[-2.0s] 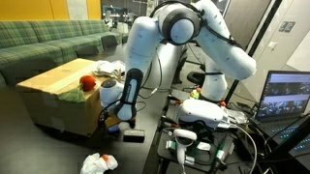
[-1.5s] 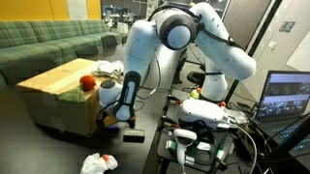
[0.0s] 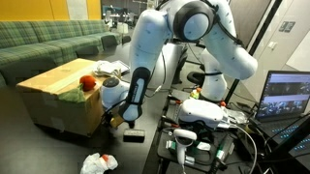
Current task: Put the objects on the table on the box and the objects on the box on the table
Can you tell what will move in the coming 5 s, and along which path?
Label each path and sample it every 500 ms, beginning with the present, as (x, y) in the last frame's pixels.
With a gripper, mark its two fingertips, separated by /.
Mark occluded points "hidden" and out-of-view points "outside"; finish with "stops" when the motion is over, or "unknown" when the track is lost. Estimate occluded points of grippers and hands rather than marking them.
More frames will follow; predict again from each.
blue sponge: (111, 123) (105, 103) (98, 84) (81, 63) (69, 65) (66, 68) (65, 71) (63, 73) (60, 74) stops
gripper: (113, 126)/(111, 127) (112, 111)/(111, 113) (99, 88)/(98, 90) (82, 68)/(80, 69) (70, 67)/(68, 68) (64, 76)/(62, 77) (64, 73)/(62, 75) (68, 69)/(60, 74) (62, 58)/(46, 65) (57, 57)/(40, 64) (62, 57)/(46, 64)

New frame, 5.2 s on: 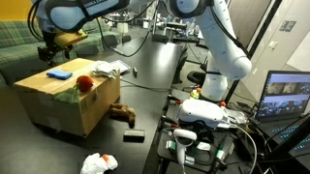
red plush vegetable with green leaves: (77, 89) (77, 89) (77, 89) (77, 89) (77, 90) (77, 90) (77, 90) (76, 90) (75, 90) (74, 90) (88, 90)
gripper: (67, 58)/(52, 65) (87, 65)/(76, 74) (101, 78)/(92, 88) (98, 82)/(88, 92) (92, 80)/(83, 89) (88, 78)/(78, 87) (85, 82)/(75, 91) (84, 81)/(75, 90) (81, 83)/(77, 87) (79, 84)/(78, 85) (85, 80)/(84, 81)

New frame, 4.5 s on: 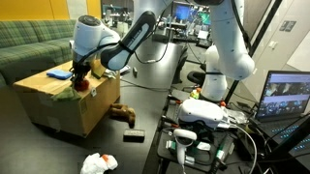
red plush vegetable with green leaves: (74, 90) (89, 90) (103, 90) (117, 101) (123, 122) (116, 137) (106, 133) (103, 136) (104, 142) stops
gripper: (79, 84)/(78, 85) (86, 80)/(85, 81) (103, 80)/(102, 81) (118, 91)/(117, 92) (123, 113)/(123, 114) (117, 128)/(116, 130) (106, 124)/(105, 126) (108, 117)/(104, 125) (119, 113)/(116, 127) (131, 114)/(129, 126) (135, 118)/(134, 130)

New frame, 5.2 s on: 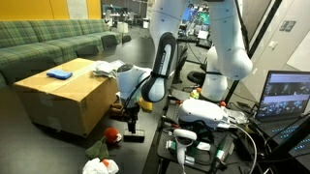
black rectangular eraser: (134, 135) (134, 135) (134, 135) (134, 135) (134, 135) (134, 135) (134, 136) (133, 126) (124, 106) (105, 88) (87, 83)
gripper: (136, 120)/(134, 133) (136, 126)/(133, 138) (135, 128)/(134, 139) (134, 128)/(133, 139) (132, 129)/(131, 141) (131, 131)/(130, 142) (131, 134)/(130, 141) (130, 125)/(129, 132) (121, 104)/(121, 111) (101, 86)/(99, 93) (83, 81)/(79, 88)

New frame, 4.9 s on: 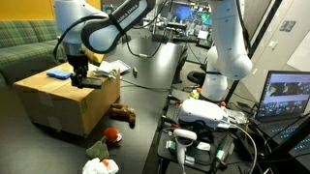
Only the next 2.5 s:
black rectangular eraser: (88, 83) (79, 87) (76, 88) stops
gripper: (85, 80)/(81, 87) (76, 84)/(72, 92) (74, 77)/(65, 89) (79, 62)/(69, 73) (107, 45)/(98, 54) (136, 33)/(129, 39)

